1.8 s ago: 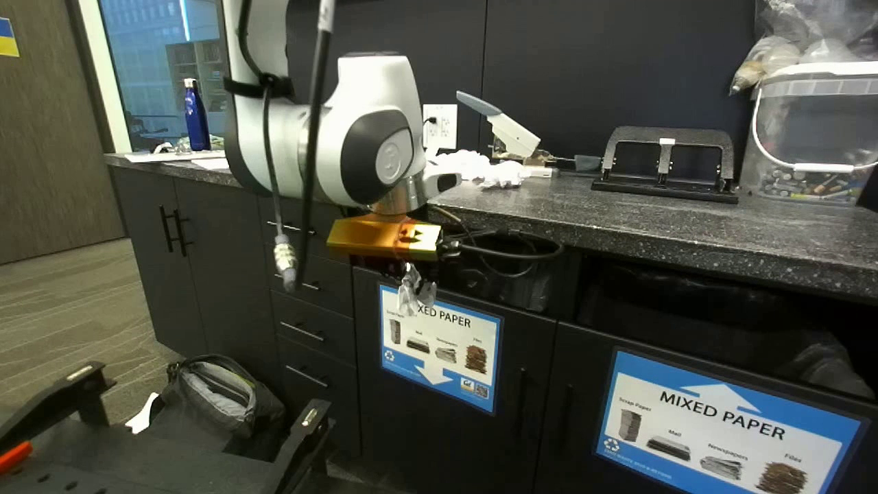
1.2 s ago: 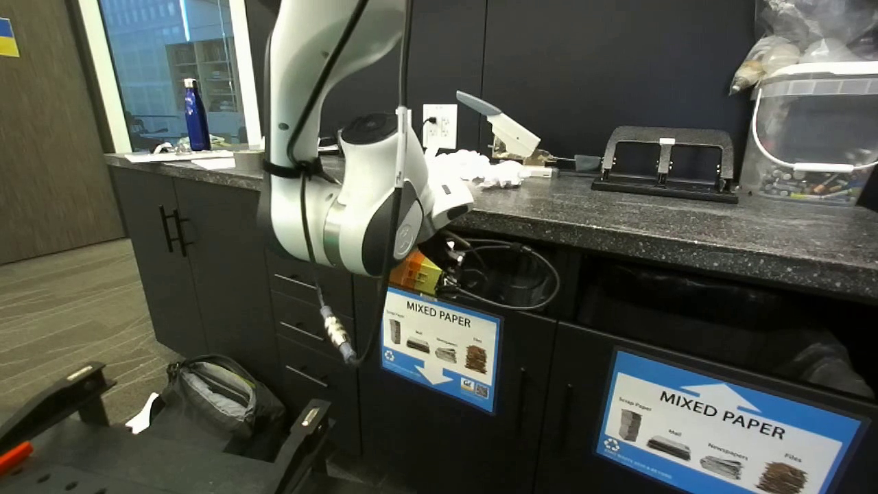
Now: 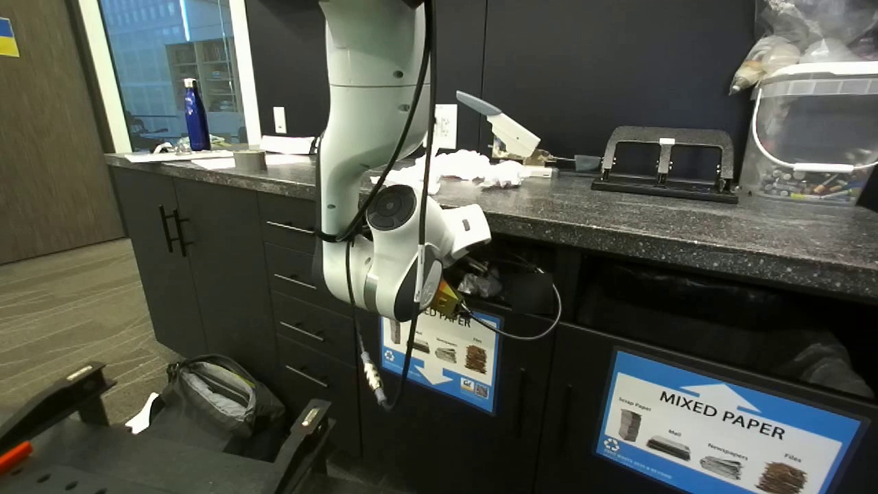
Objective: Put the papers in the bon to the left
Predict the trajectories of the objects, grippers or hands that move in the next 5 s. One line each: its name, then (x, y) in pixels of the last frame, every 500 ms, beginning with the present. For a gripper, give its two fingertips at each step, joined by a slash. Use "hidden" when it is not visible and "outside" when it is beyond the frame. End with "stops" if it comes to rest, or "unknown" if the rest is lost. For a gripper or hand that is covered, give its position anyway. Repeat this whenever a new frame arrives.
crumpled white paper: (502, 174) (502, 174) (502, 174) (502, 174) (502, 174) (502, 174) (502, 174) (502, 174) (506, 175) (511, 177) (521, 180)
gripper: (478, 271)/(456, 261) (478, 284)/(442, 268) (455, 274)/(412, 260) (441, 268)/(392, 257) (469, 195)/(424, 186) (503, 150)/(464, 141) (505, 175)/(472, 164) (522, 180)/(492, 170) (527, 187)/(505, 183) (522, 189)/(516, 188) (535, 199)/(530, 199)

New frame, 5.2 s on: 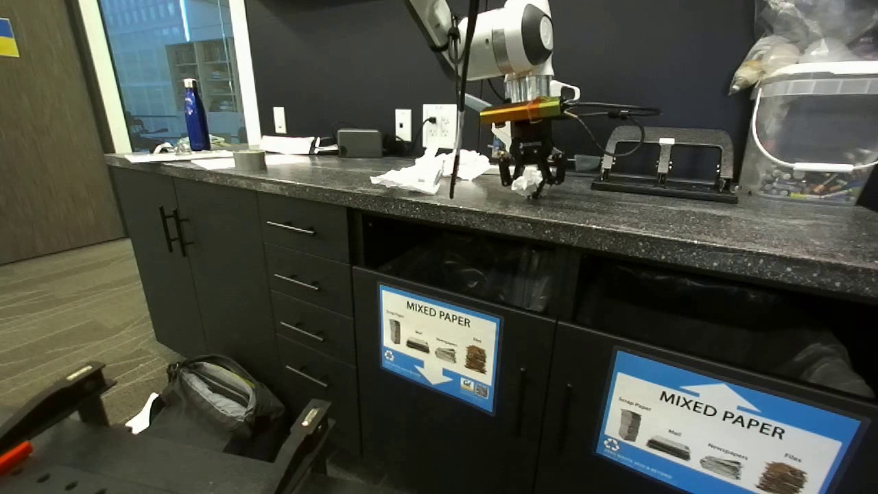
crumpled white paper: (527, 181) (524, 186) (519, 189) (473, 232) (425, 273) (380, 283) (388, 255) (420, 265) (447, 272) (460, 275) (465, 276)
gripper: (538, 202)/(533, 203) (531, 211)/(525, 211) (524, 218)/(517, 218) (486, 245)/(479, 244) (433, 294)/(426, 292) (384, 283)/(377, 280) (391, 254)/(384, 252) (434, 277)/(429, 275) (454, 263)/(449, 261) (463, 266)/(458, 264) (473, 259)/(467, 257)

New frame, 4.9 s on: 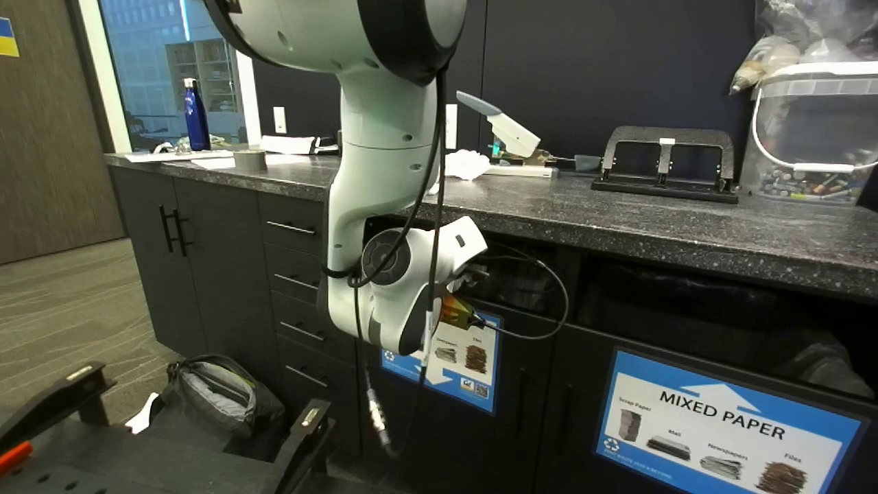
gripper: (471, 261)/(465, 259) (477, 282)/(458, 277) (472, 286)/(434, 276) (452, 289)/(409, 281) (420, 269)/(371, 264) (421, 203)/(370, 203) (441, 159)/(396, 158) (435, 181)/(395, 177) (435, 167)/(397, 165) (432, 178)/(394, 175) (439, 189)/(413, 187)

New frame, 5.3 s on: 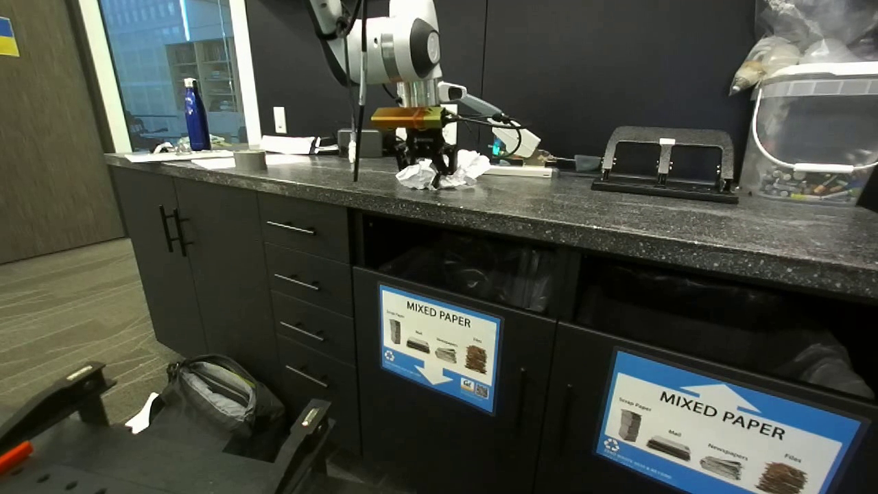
crumpled white paper: (428, 176) (430, 181) (411, 213) (392, 247) (381, 269) (421, 238) (463, 254) (481, 259) (481, 267) hidden hidden
gripper: (438, 189)/(423, 189) (440, 209)/(432, 210) (423, 236)/(412, 236) (385, 266)/(373, 265) (375, 291)/(364, 288) (408, 259)/(399, 257) (449, 281)/(441, 278) (459, 272)/(452, 269) (468, 275)/(446, 265) (463, 286)/(428, 270) (438, 272)/(396, 259)

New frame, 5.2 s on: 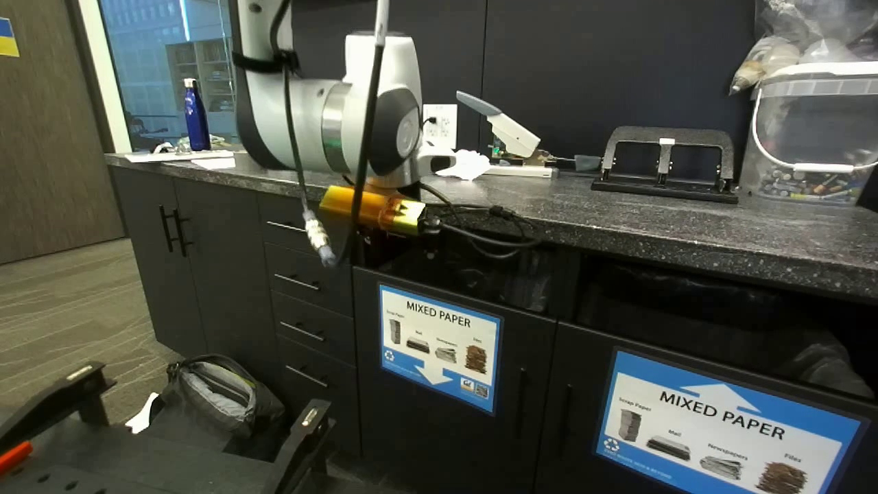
gripper: (423, 263)/(378, 253) (414, 195)/(362, 192) (444, 152)/(398, 150) (451, 170)/(414, 162) (457, 158)/(428, 145) (463, 152)/(441, 140) (479, 161)/(460, 151) (483, 162)/(464, 153) (479, 147)/(460, 139) (462, 154)/(441, 145) (458, 170)/(435, 159)

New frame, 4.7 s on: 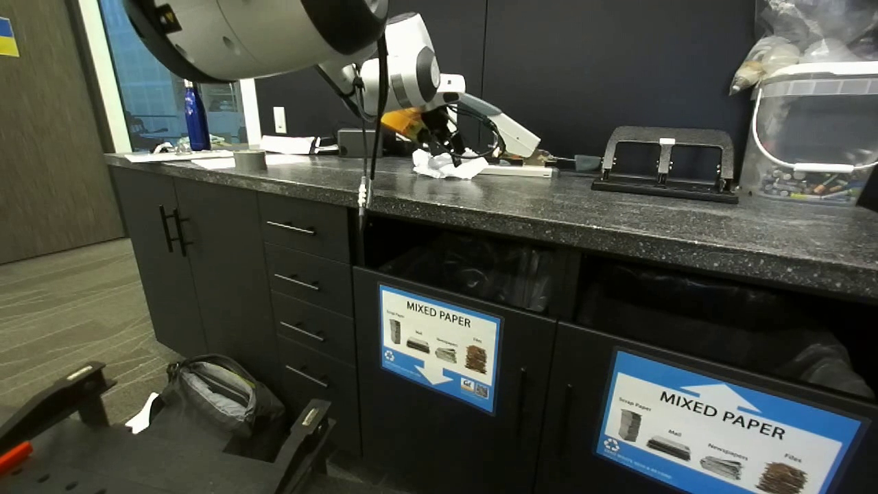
crumpled white paper: (449, 166) (450, 167) (452, 167) (457, 168) (461, 169) (463, 172) (469, 177) (490, 189) (501, 200) (466, 207) (431, 215)
gripper: (458, 164)/(437, 153) (459, 171)/(435, 161) (455, 173)/(441, 168) (455, 175)/(450, 174) (461, 177)/(454, 177) (462, 180)/(456, 180) (471, 186)/(463, 186) (495, 199)/(486, 198) (527, 207)/(518, 207) (528, 209)/(517, 207) (465, 221)/(454, 217)

